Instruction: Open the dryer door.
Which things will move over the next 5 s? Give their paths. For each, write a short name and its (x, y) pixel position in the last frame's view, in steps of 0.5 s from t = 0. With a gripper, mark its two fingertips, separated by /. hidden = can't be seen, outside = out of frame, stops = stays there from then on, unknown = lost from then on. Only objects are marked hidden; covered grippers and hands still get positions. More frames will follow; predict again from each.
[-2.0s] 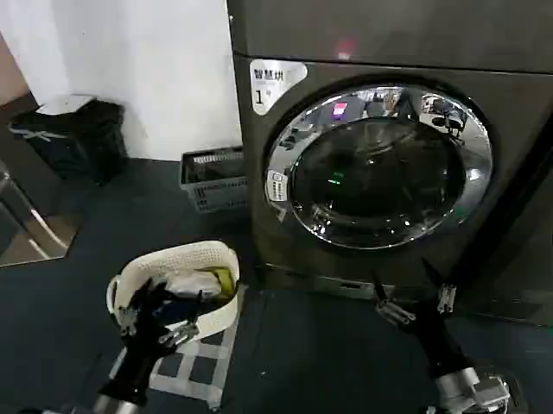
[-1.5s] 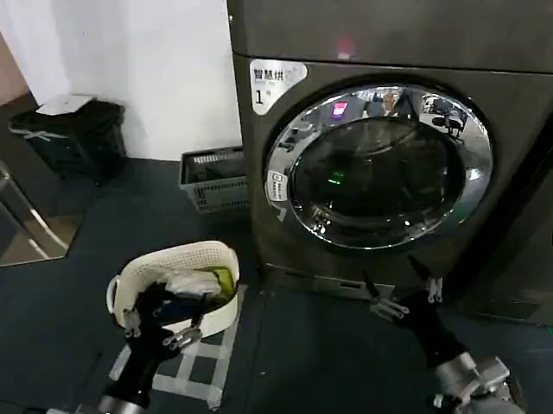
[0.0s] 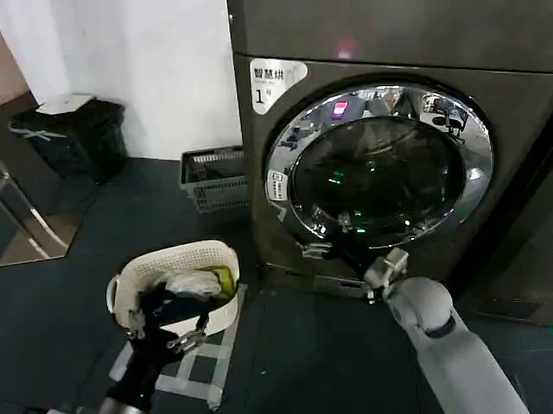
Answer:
round chrome-rimmed dryer door: (378, 166) (378, 166) (378, 166) (378, 172) (378, 178) (379, 186) (384, 200) (391, 212) (398, 223) (402, 227) (407, 232)
robot's left gripper: (176, 272)/(215, 284) (176, 273)/(215, 285) (175, 274)/(214, 286) (175, 274)/(214, 286) (174, 266)/(211, 278) (174, 244)/(208, 257) (185, 220)/(214, 234) (208, 203)/(231, 221) (250, 196)/(269, 216) (306, 203)/(322, 227) (344, 213)/(359, 240)
robot's right gripper: (285, 214)/(309, 193) (276, 205)/(298, 184) (263, 197)/(284, 176) (260, 204)/(280, 183) (263, 229)/(279, 204) (271, 267)/(281, 235) (291, 304)/(293, 265) (315, 337)/(309, 292) (336, 354)/(328, 306) (368, 335)/(367, 294) (423, 313)/(431, 276)

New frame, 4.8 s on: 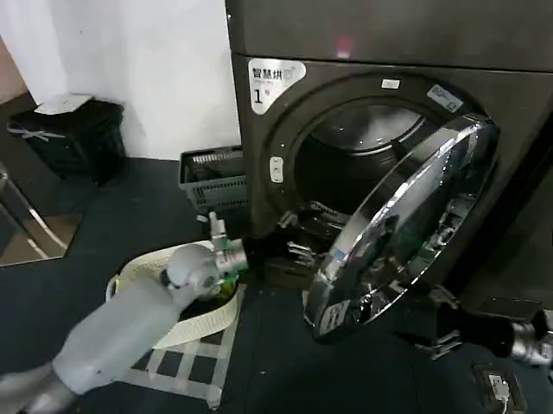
round chrome-rimmed dryer door: (402, 227) (416, 239) (443, 260) (477, 275) (499, 278) (521, 280) (536, 280) (546, 278) stops
robot's left gripper: (331, 208)/(347, 234) (361, 224)/(377, 253) (384, 244)/(399, 276) (412, 258)/(427, 294) (443, 267)/(460, 304) (479, 280)/(498, 319) (503, 278)/(525, 317) (498, 279)/(521, 315) (480, 274)/(501, 307) (503, 253)/(530, 290) (489, 217)/(519, 256)
robot's right gripper: (401, 320)/(405, 282) (481, 295)/(498, 262) outside outside outside stops

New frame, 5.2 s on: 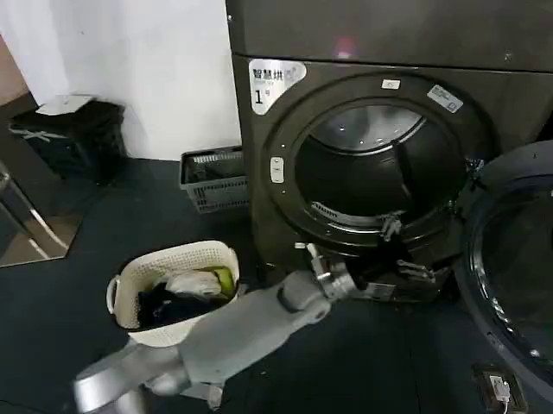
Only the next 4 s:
robot's left gripper: (461, 212)/(489, 250) (404, 213)/(426, 250) (312, 227)/(325, 261) (240, 249)/(248, 281) (181, 265)/(186, 297) (144, 266)/(150, 297) (139, 264)/(145, 295) (138, 265)/(144, 296) (134, 270)/(140, 301)

